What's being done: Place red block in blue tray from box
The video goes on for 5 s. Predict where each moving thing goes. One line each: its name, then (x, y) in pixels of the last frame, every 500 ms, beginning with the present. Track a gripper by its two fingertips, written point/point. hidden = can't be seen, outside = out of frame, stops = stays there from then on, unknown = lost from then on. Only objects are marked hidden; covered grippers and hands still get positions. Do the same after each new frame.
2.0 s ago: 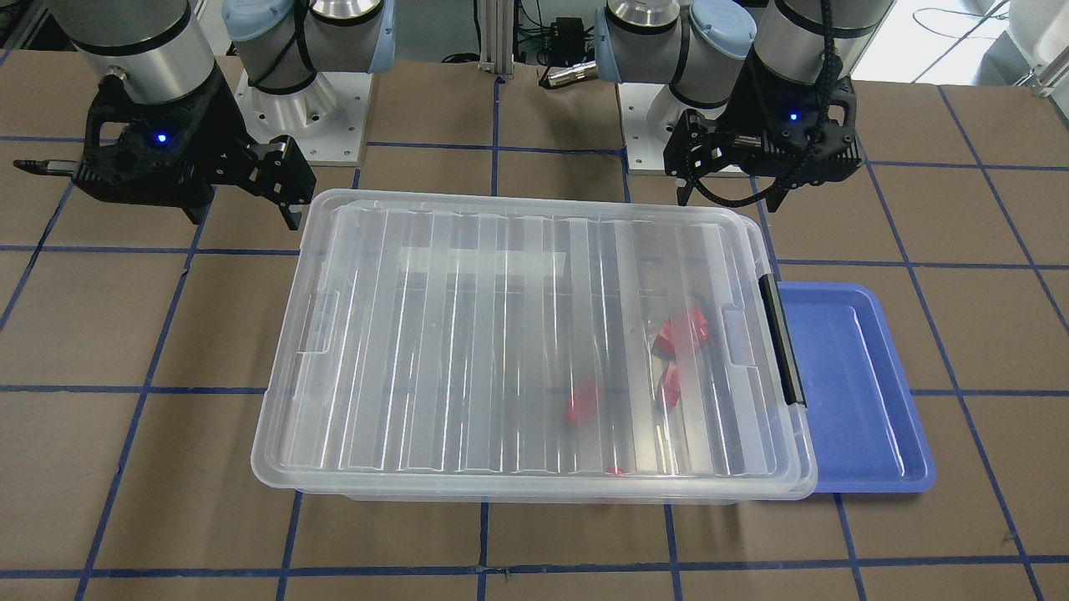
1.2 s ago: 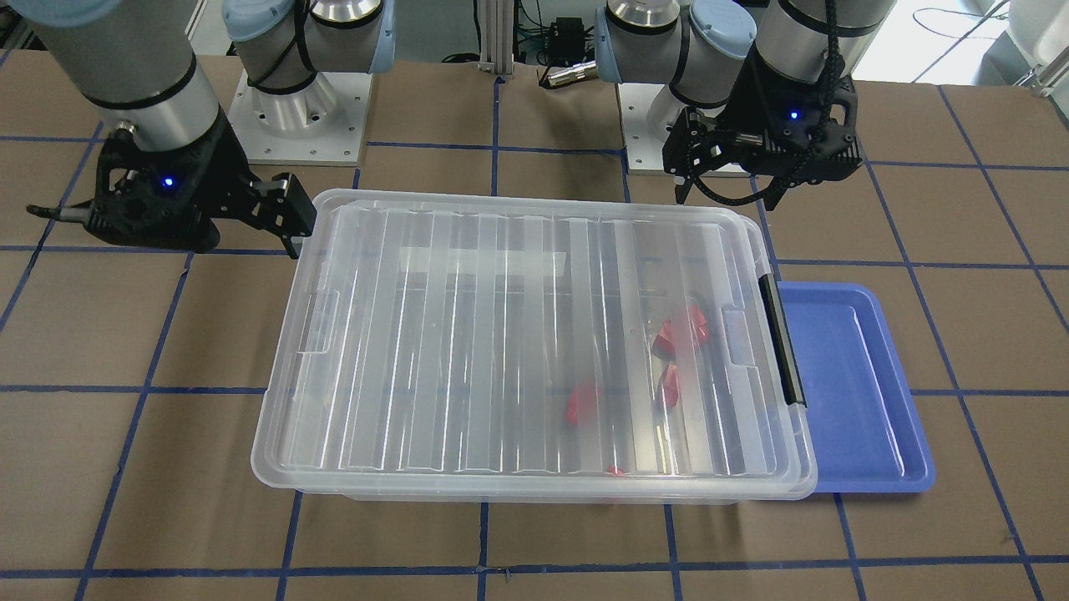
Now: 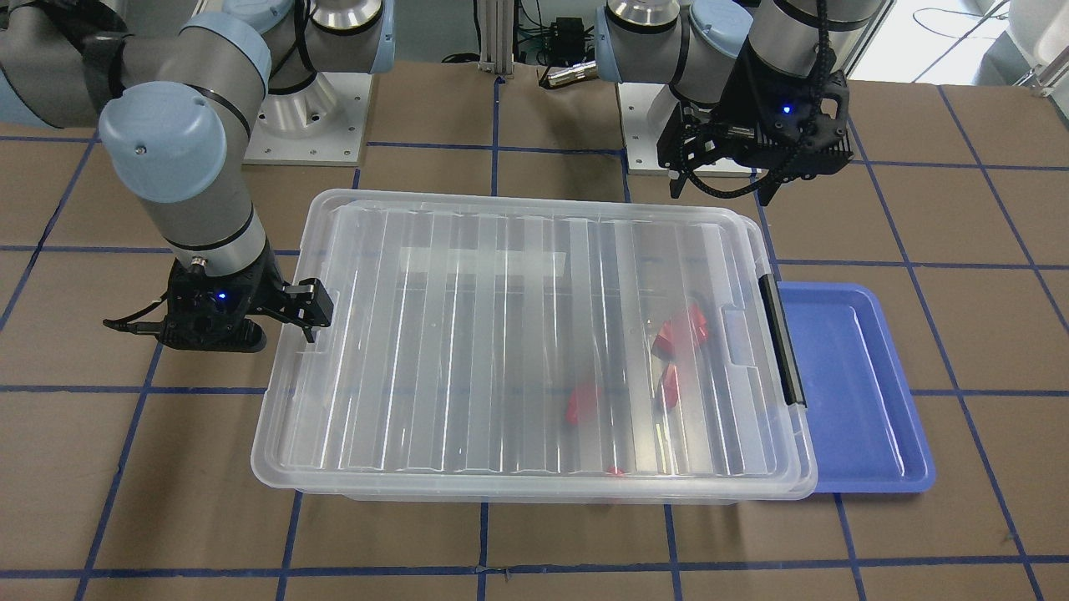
clear plastic box lid: (534, 339) (490, 339) (445, 339) (403, 339) (381, 338) (366, 337) stops
robot's left gripper: (753, 204)/(674, 197) (753, 207)/(675, 200) (751, 209)/(673, 202) (746, 228)/(669, 222) (734, 257)/(659, 251) (727, 284)/(654, 271) (719, 324)/(652, 306) (705, 335)/(641, 324) (697, 350)/(635, 341) (694, 373)/(633, 362) (692, 383)/(632, 372)
robot's right gripper: (308, 334)/(233, 331) (262, 336)/(183, 331) (214, 337)/(132, 328) (166, 339)/(83, 328) (139, 335)/(55, 325) (127, 333)/(43, 323) (124, 332)/(39, 323) (112, 311)/(19, 301) (194, 263)/(96, 258) (271, 231)/(181, 229) (273, 229)/(184, 228)

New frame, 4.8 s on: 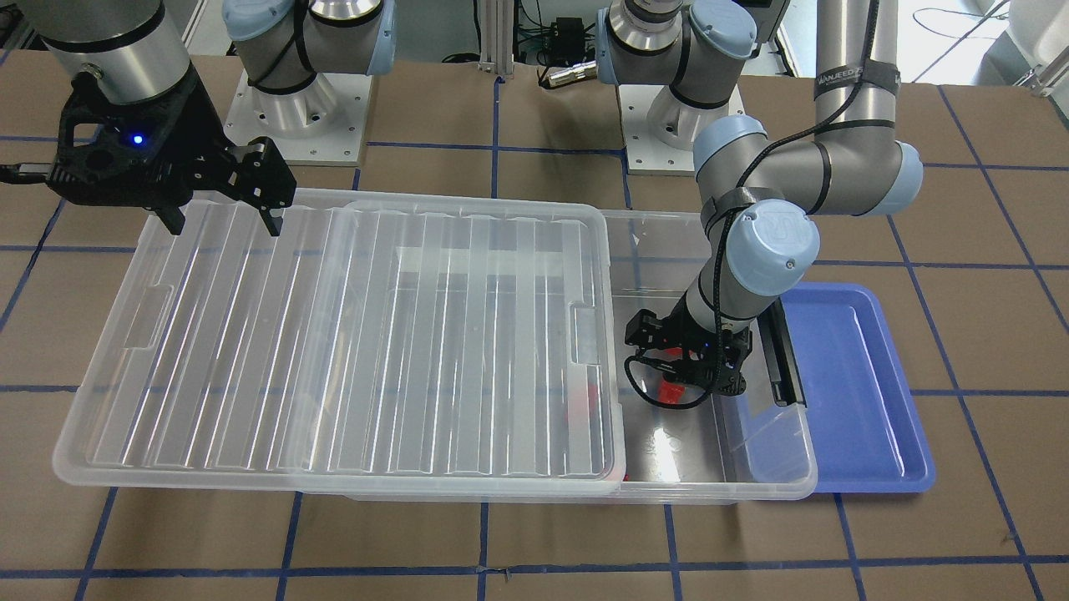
clear plastic box lid: (361, 337) (361, 337) (361, 337) (361, 337) (361, 337) (361, 337) (361, 337) (361, 337) (366, 337) (387, 338) (409, 339)
red block: (671, 386) (671, 386) (671, 386) (669, 386) (666, 387) (682, 366) (730, 359) (806, 366) (862, 371) (846, 373) (830, 376)
robot's left gripper: (694, 379)/(633, 368) (691, 389)/(631, 378) (684, 403)/(626, 392) (673, 404)/(631, 396) (666, 402)/(643, 398) (678, 381)/(654, 379) (741, 343)/(716, 343) (847, 342)/(826, 339) (851, 380)/(831, 377) (846, 382)/(816, 378) (902, 348)/(842, 341)
robot's right gripper: (274, 229)/(184, 228) (272, 229)/(183, 228) (270, 229)/(180, 227) (261, 230)/(170, 227) (245, 231)/(153, 227) (172, 240)/(77, 233) (62, 254)/outside (84, 282)/outside (112, 289)/(34, 292) (119, 291)/(42, 295) (142, 296)/(66, 301)

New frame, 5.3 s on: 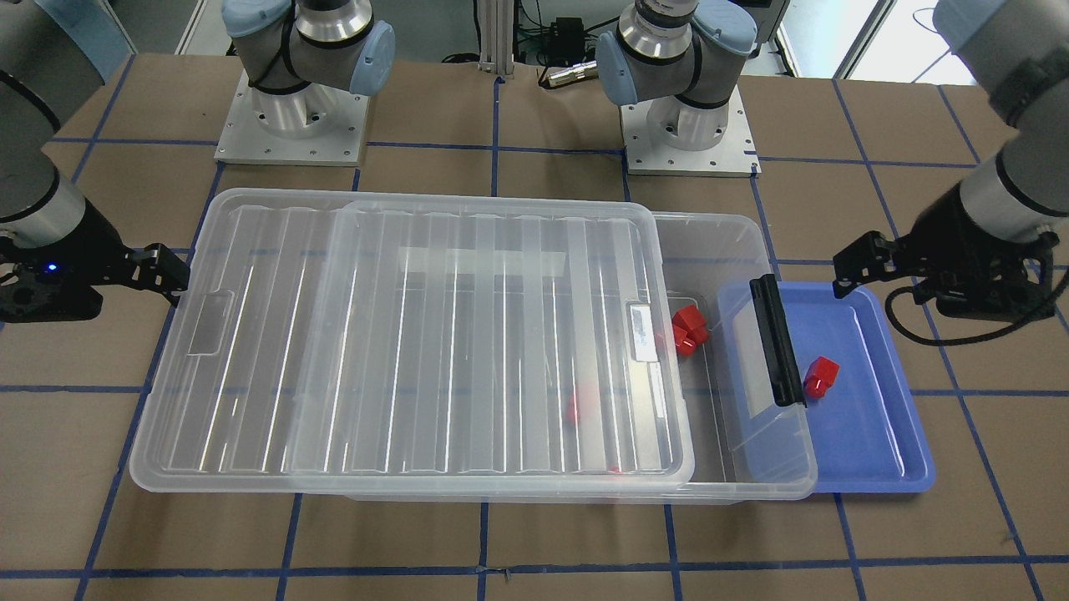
clear plastic box lid: (423, 339) (491, 339) (511, 339) (524, 339) (536, 339) stops
robot's left gripper: (902, 304)/(833, 299) (797, 248)/(720, 251) (761, 230)/(684, 236) (782, 238)/(703, 237) (778, 228)/(697, 226) (773, 232)/(693, 230) (769, 236)/(690, 234) stops
robot's right gripper: (177, 300)/(101, 303) (245, 301)/(170, 303) (281, 301)/(206, 307) (279, 300)/(201, 307) (292, 238)/(202, 245) (303, 211)/(212, 218) stops

